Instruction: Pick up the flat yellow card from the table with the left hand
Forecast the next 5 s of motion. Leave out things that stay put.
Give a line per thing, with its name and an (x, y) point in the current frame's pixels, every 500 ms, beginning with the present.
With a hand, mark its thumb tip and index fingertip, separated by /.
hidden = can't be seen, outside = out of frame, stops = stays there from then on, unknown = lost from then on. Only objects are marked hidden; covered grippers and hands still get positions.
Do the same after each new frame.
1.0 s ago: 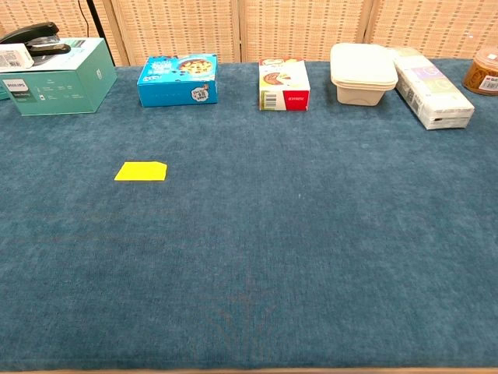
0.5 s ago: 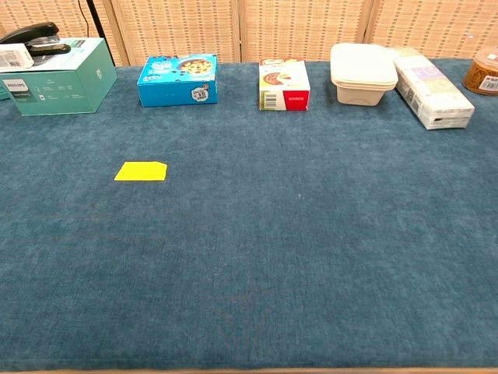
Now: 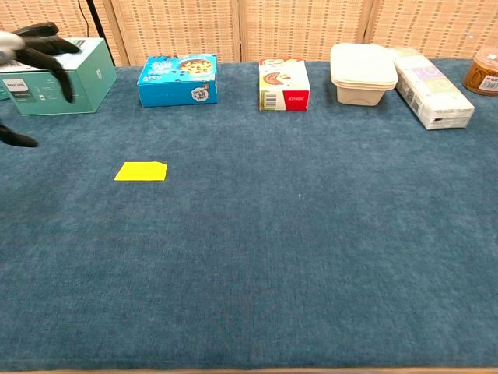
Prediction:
left five-fingered robot hand: (37, 144)/(70, 101) (121, 149)/(143, 132) (141, 159)/(162, 145) (152, 168)/(171, 156) (152, 171)/(169, 161) (150, 172)/(163, 163) (148, 170)/(157, 165) (151, 168)/(157, 165) (153, 164)/(157, 164) (154, 162)/(157, 163) (143, 160)/(146, 161)

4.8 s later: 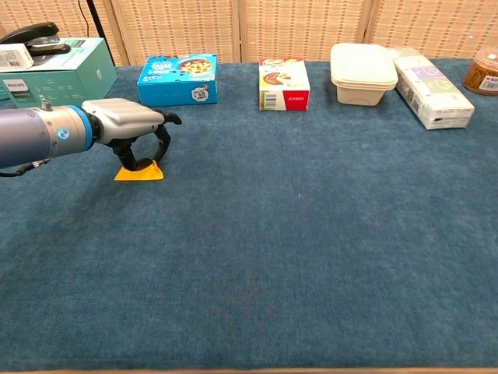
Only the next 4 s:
flat yellow card: (140, 171) (129, 169) (115, 166) (90, 159) (139, 156) (178, 171) (166, 165) (142, 144) (122, 136)
left five-fingered robot hand: (152, 161)/(155, 162) (129, 157)/(132, 159) (104, 152)/(107, 156) (81, 140)/(84, 143) (138, 135)/(141, 138) (168, 153)/(172, 156) (129, 179)/(156, 154) (77, 201)/(136, 136) (54, 199)/(116, 127)

